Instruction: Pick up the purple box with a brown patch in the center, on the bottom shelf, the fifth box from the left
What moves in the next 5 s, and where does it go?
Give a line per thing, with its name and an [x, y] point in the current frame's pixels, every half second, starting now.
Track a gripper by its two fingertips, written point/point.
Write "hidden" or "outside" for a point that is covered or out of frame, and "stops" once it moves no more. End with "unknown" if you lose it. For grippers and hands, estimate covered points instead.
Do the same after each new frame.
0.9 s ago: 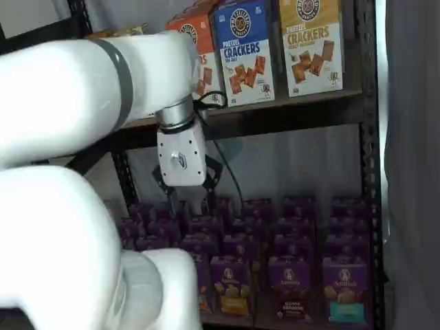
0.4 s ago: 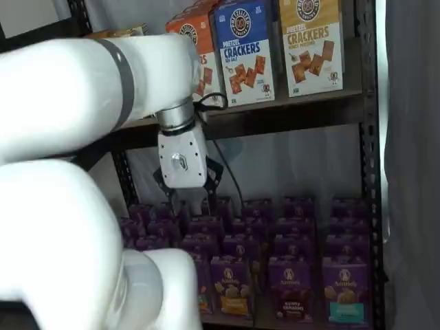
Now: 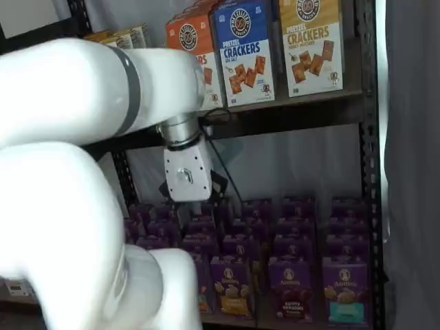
gripper: [184, 222]/[217, 221] [192, 235]/[224, 233] [198, 252]/[229, 251] [209, 269]/[239, 267] [214, 275]/[244, 274] [224, 279]/[253, 277] [234, 277]/[262, 276] [243, 272]/[270, 271] [247, 265]/[274, 265] [255, 259]/[281, 258] [261, 256]/[287, 255]

